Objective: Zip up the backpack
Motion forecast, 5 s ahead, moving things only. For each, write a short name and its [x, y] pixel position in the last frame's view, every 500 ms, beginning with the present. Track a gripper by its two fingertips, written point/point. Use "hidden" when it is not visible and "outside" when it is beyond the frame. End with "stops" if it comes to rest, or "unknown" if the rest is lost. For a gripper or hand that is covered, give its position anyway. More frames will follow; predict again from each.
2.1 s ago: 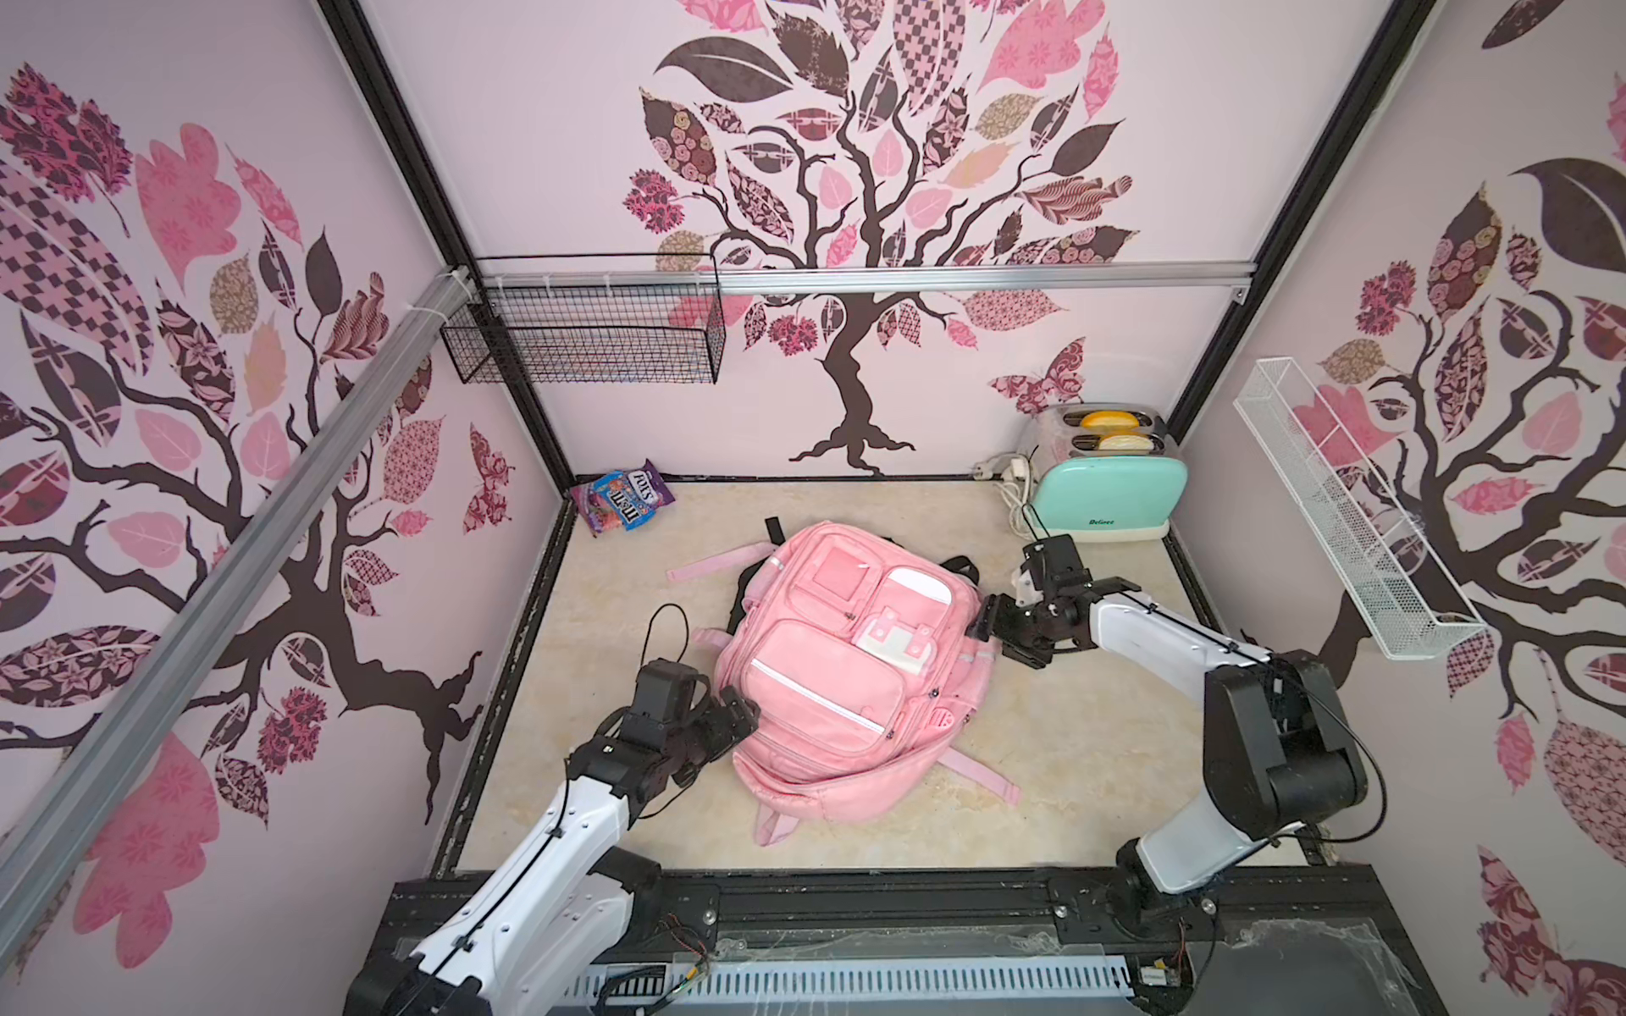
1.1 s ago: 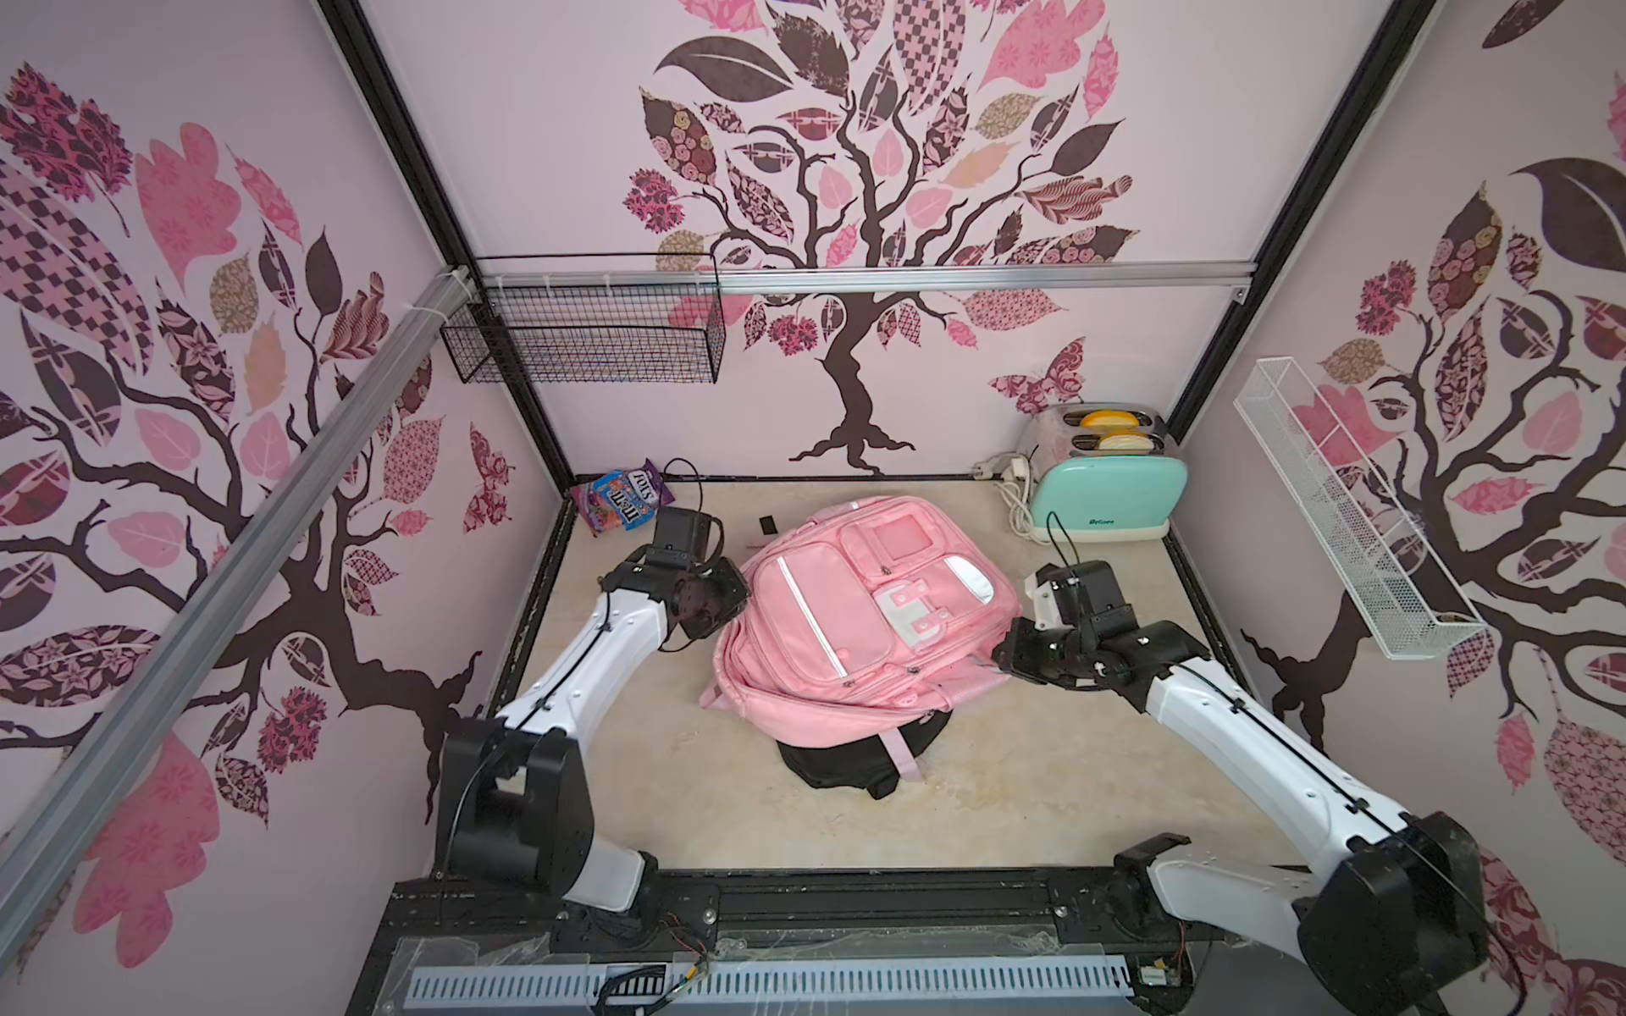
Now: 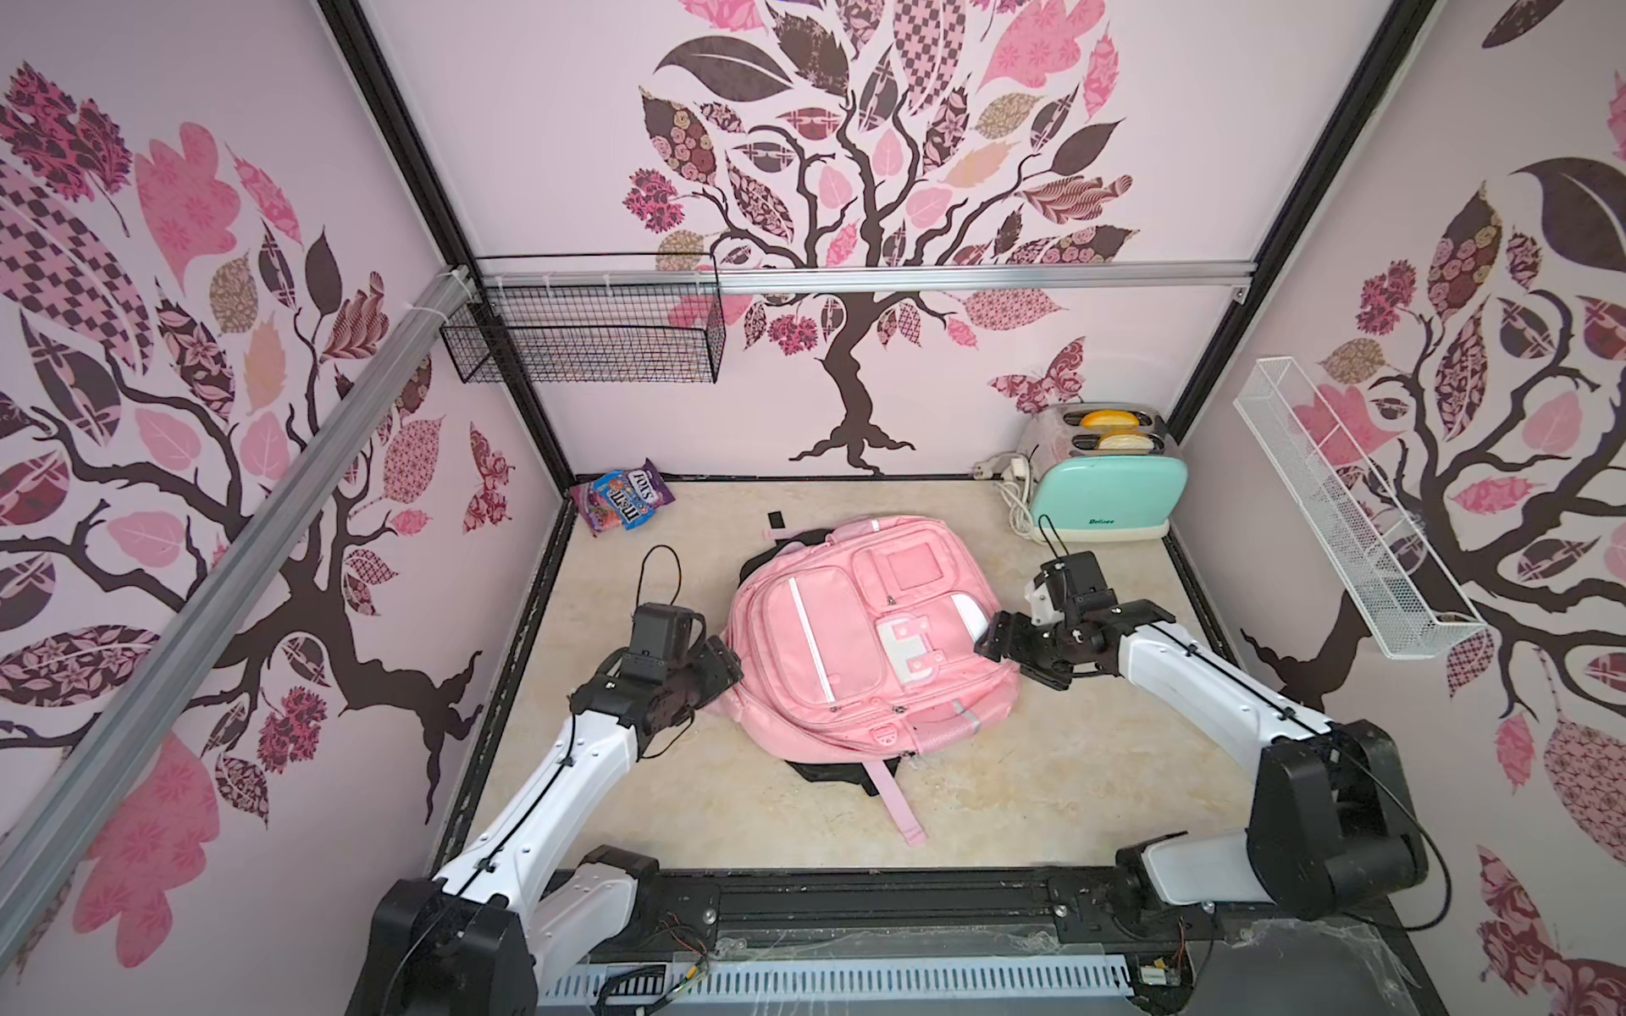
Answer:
robot's left gripper: [700, 686]/[737, 658] [751, 704]/[754, 702] [747, 628]/[752, 625] [732, 630]/[754, 614] [709, 592]/[741, 578] [792, 720]/[814, 721] [814, 771]/[828, 774] [811, 764]/[836, 771] [813, 752]/[846, 763] [822, 725]/[853, 734] [850, 728]/[865, 733]
robot's right gripper: [975, 648]/[1019, 668] [986, 649]/[988, 651] [1006, 652]/[1008, 653] [976, 700]/[1002, 711] [977, 698]/[1027, 725] [960, 699]/[1000, 732] [975, 694]/[976, 695] [977, 675]/[980, 679] [978, 664]/[981, 669] stops

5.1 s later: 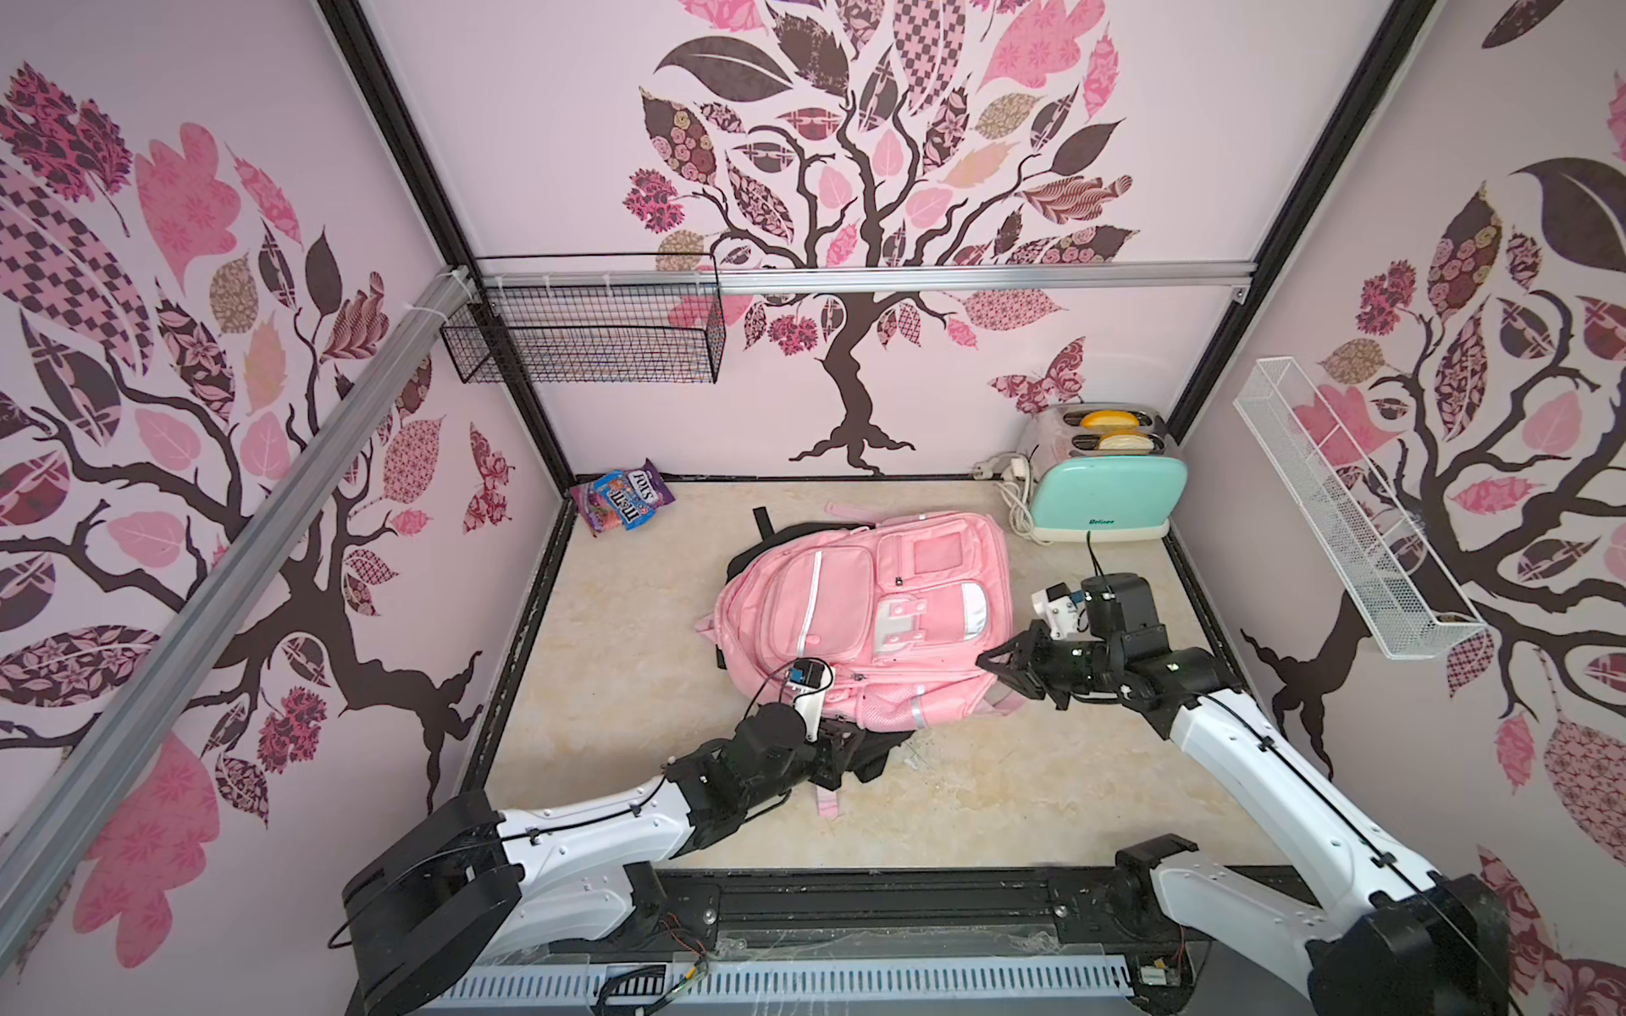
robot's left gripper: [854, 727]/[864, 731] [848, 723]/[851, 724] [825, 736]/[829, 736] [835, 735]/[838, 736] [858, 741]/[861, 742] [880, 742]/[884, 743] [887, 745]/[890, 746] [881, 736]/[884, 737] [856, 732]/[859, 732] [854, 739]/[858, 740] [883, 751]/[886, 752]
robot's right gripper: [976, 661]/[980, 665] [978, 662]/[982, 666] [976, 666]/[980, 670] [972, 633]/[977, 637] [976, 608]/[1015, 640] [966, 670]/[999, 708] [941, 674]/[970, 704] [950, 660]/[950, 662] [961, 638]/[962, 639] [960, 616]/[992, 643] [941, 680]/[975, 711]

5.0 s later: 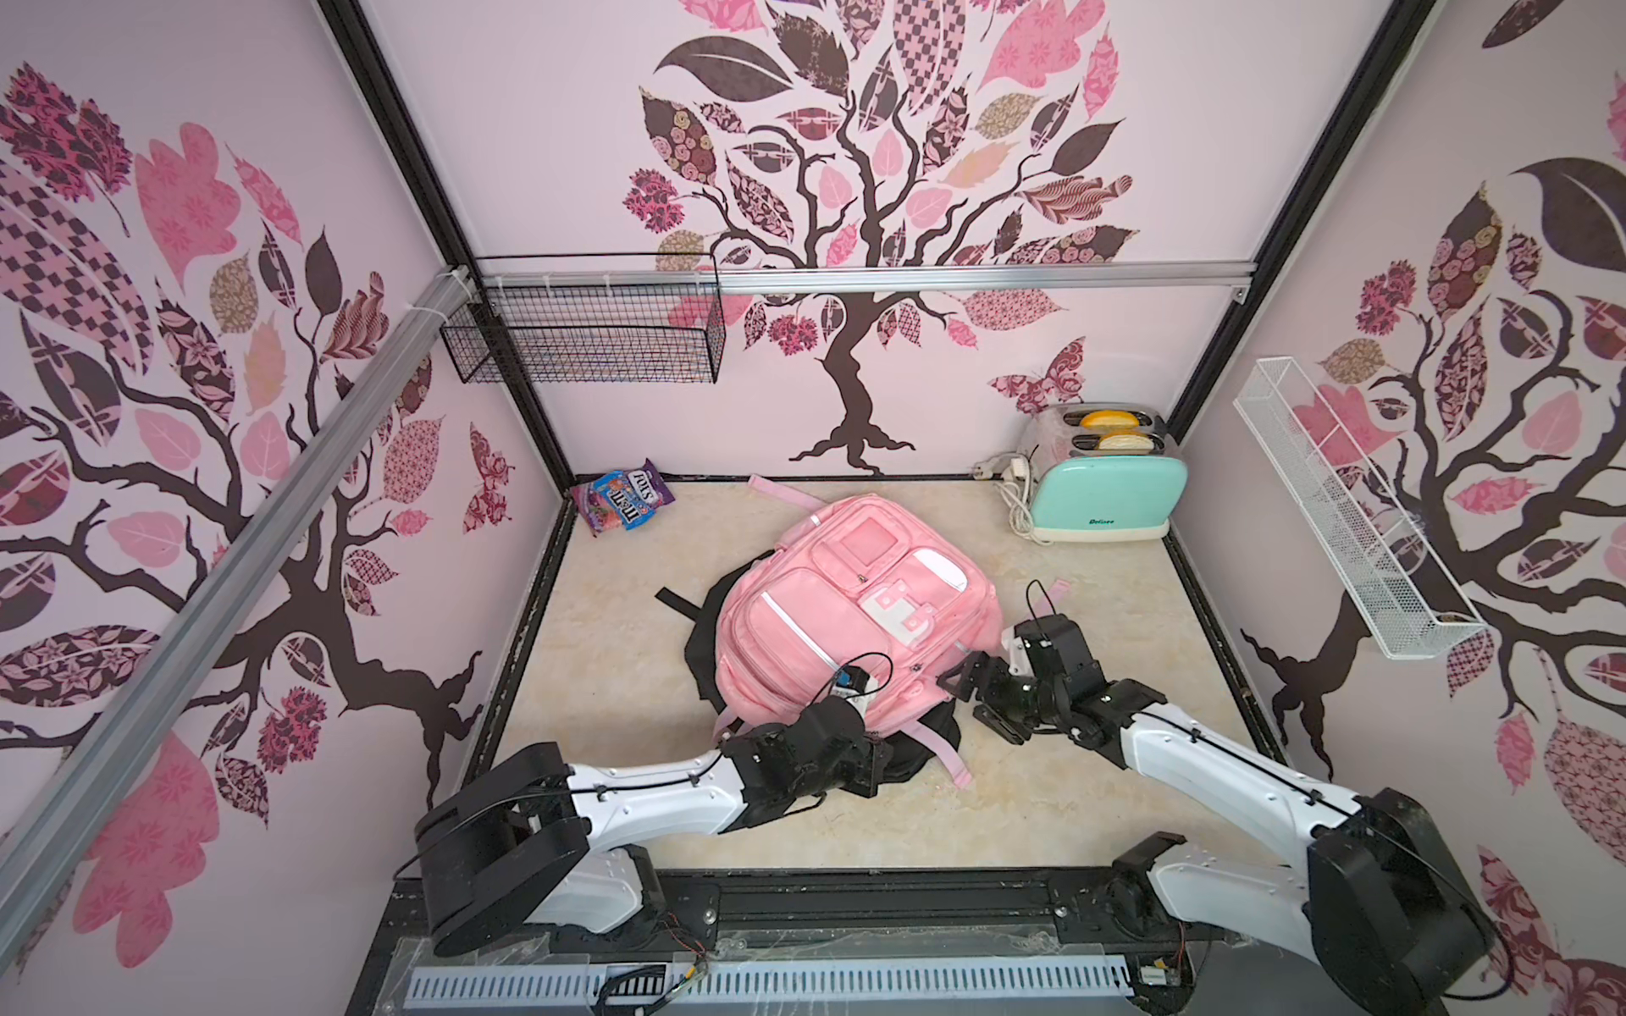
robot's left gripper: [887, 752]/[890, 753] [894, 750]/[897, 751] [861, 729]/[865, 730] [857, 734]/[861, 735] [864, 738]/[867, 739] [881, 737]/[884, 738] [880, 739]/[883, 739] [880, 742]/[883, 743] [885, 746]/[889, 746] [879, 742]/[883, 743] [874, 738]/[878, 739]
robot's right gripper: [939, 680]/[973, 711] [938, 682]/[945, 688] [923, 649]/[924, 650] [935, 639]/[938, 640] [932, 626]/[960, 641] [929, 672]/[954, 693] [924, 672]/[949, 692] [922, 680]/[924, 681] [912, 690]/[913, 691] [920, 670]/[922, 671] [924, 657]/[926, 657]

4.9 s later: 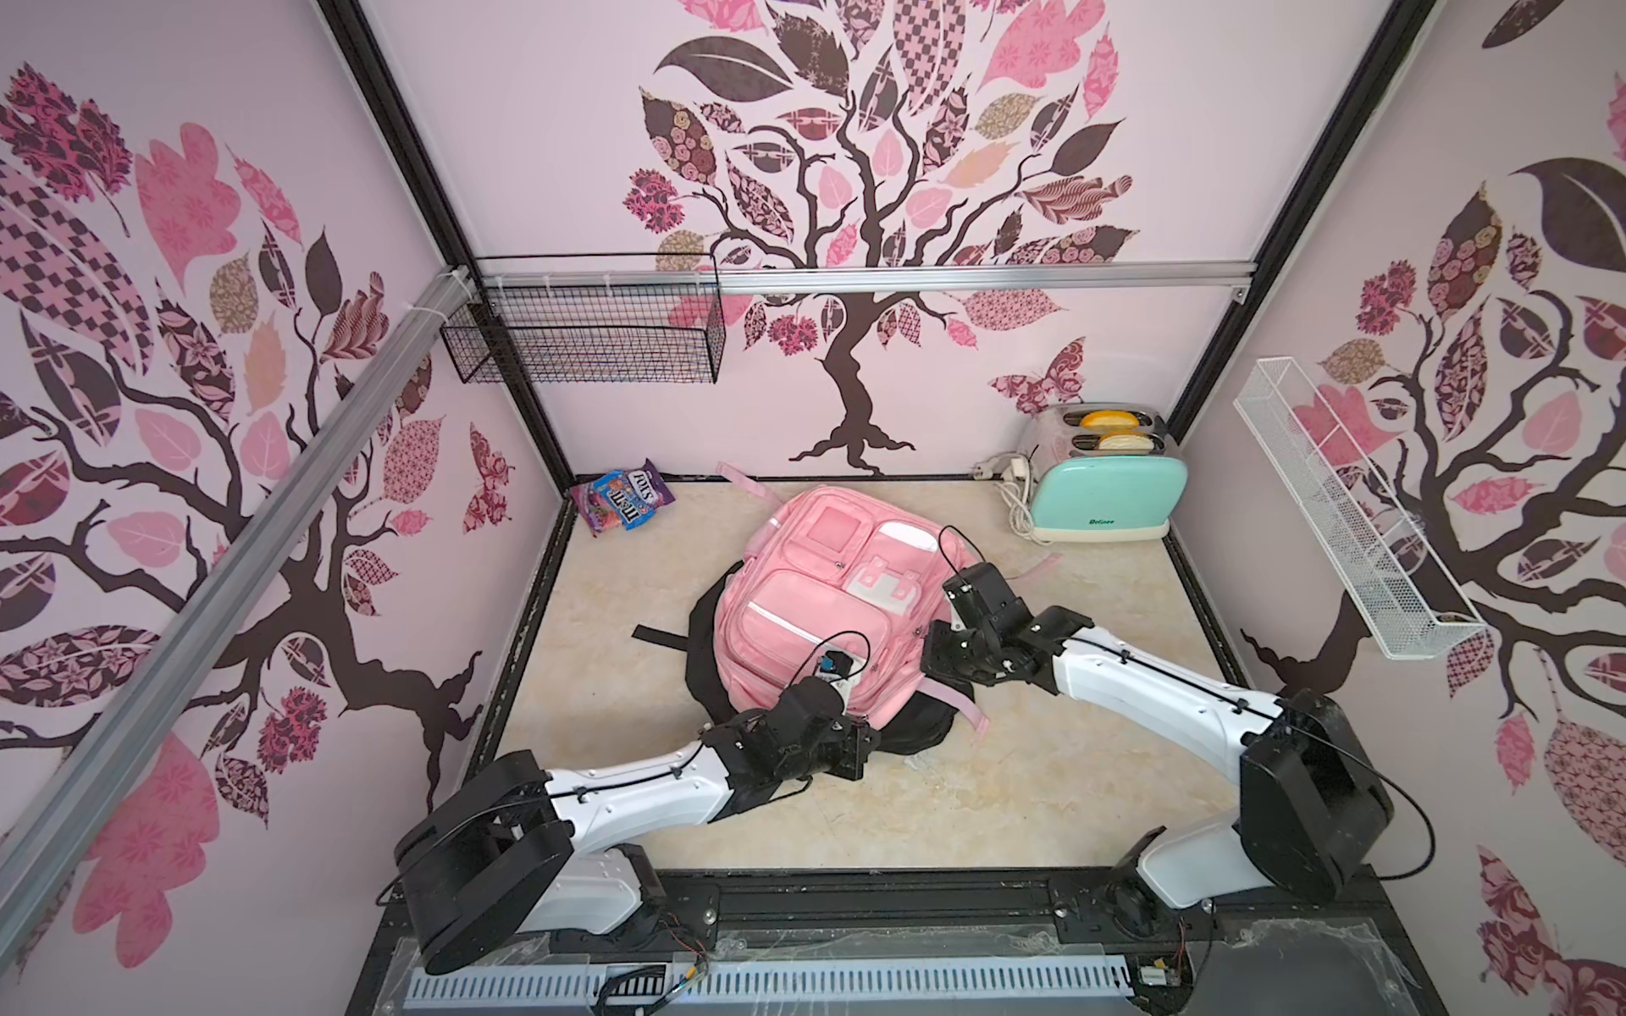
robot's right gripper: [925, 657]/[927, 657] [906, 652]/[947, 674] [904, 692]/[941, 722] [896, 687]/[915, 702] [902, 683]/[904, 684] stops

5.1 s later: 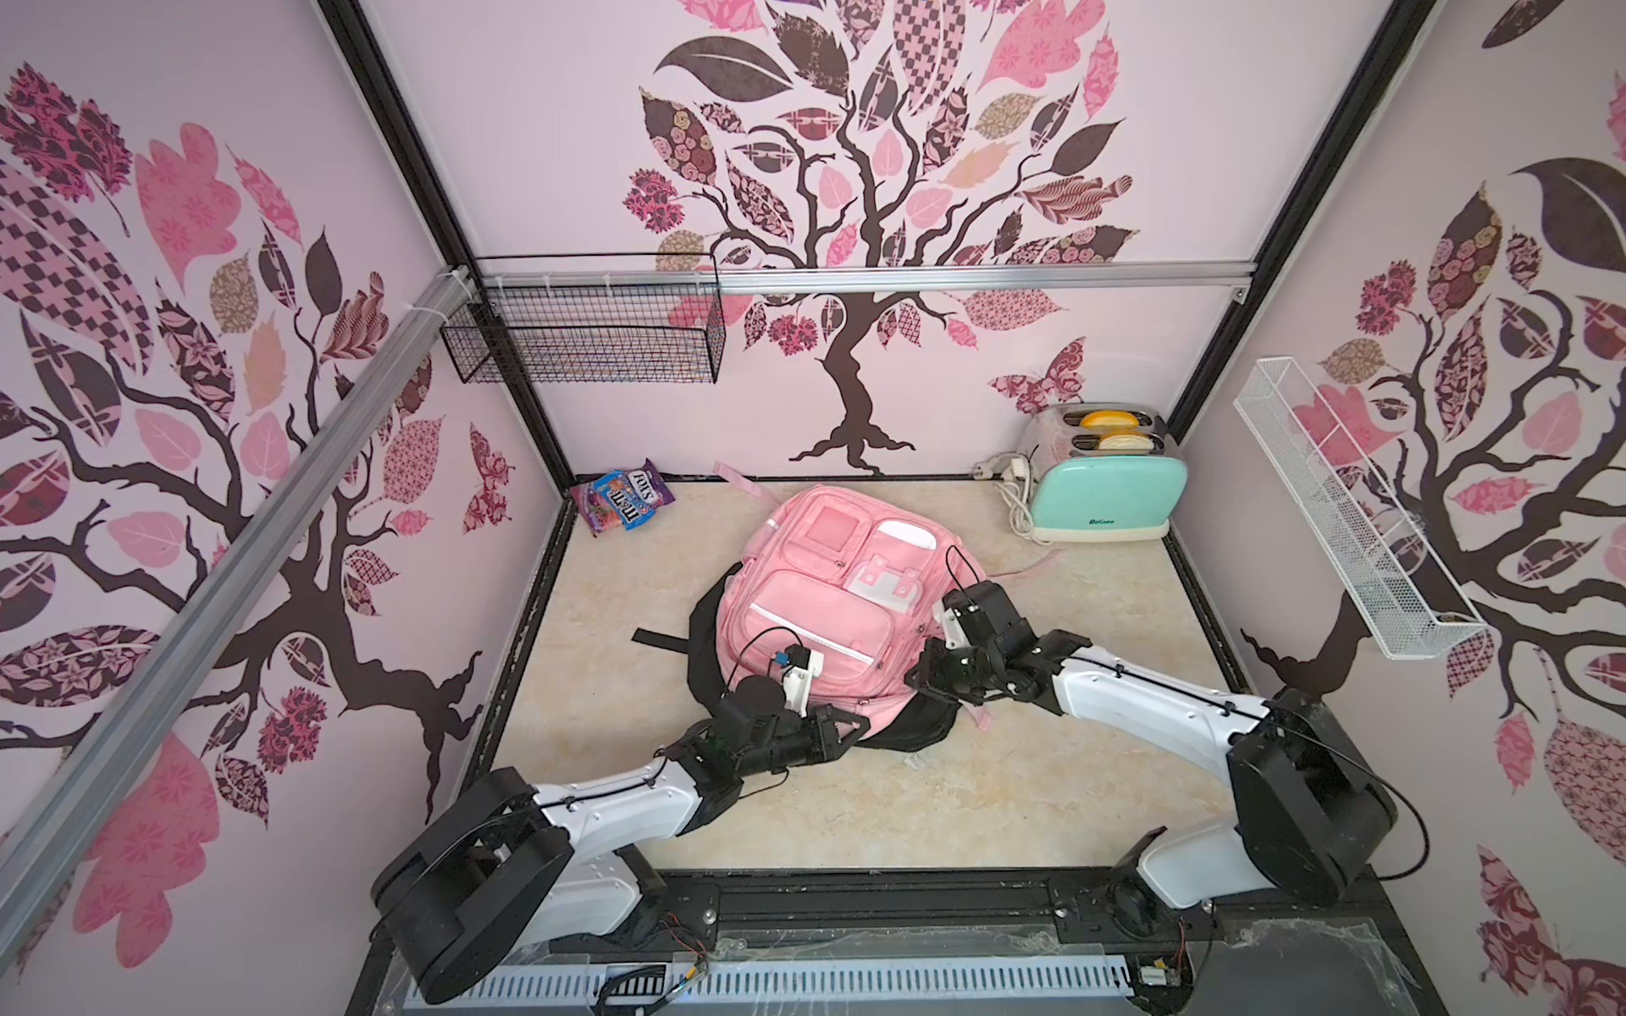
robot's right gripper: [905, 678]/[907, 679] [911, 683]/[912, 683] [915, 674]/[917, 675] [903, 686]/[929, 703] [877, 692]/[899, 709] [889, 697]/[890, 698] [902, 689]/[904, 690] [909, 690]/[911, 690] [886, 698]/[908, 716] [880, 710]/[883, 712] [889, 695]/[891, 696]

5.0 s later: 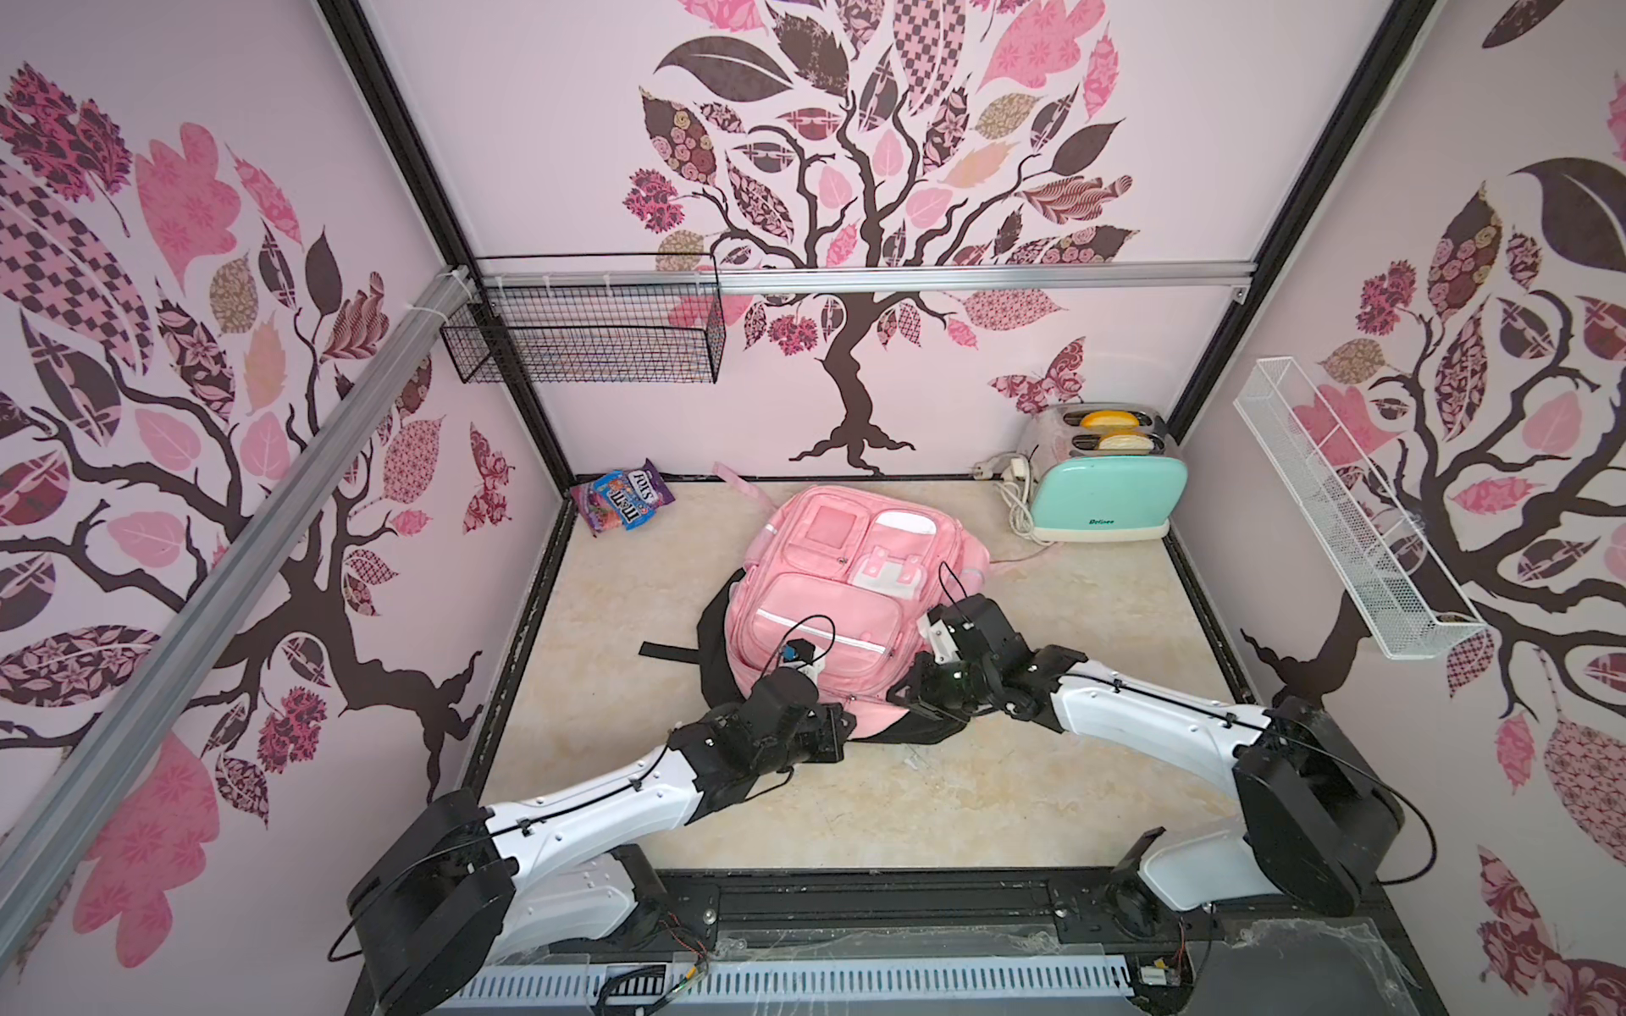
robot's right gripper: [889, 695]/[891, 696] [911, 690]/[913, 691] [896, 689]/[917, 703] [880, 705]/[904, 722] [891, 710]/[893, 711] [910, 693]/[912, 694] [909, 692]/[918, 695] [897, 696]/[923, 714] [893, 713]/[895, 715] [900, 702]/[902, 703] [916, 699]/[918, 700]

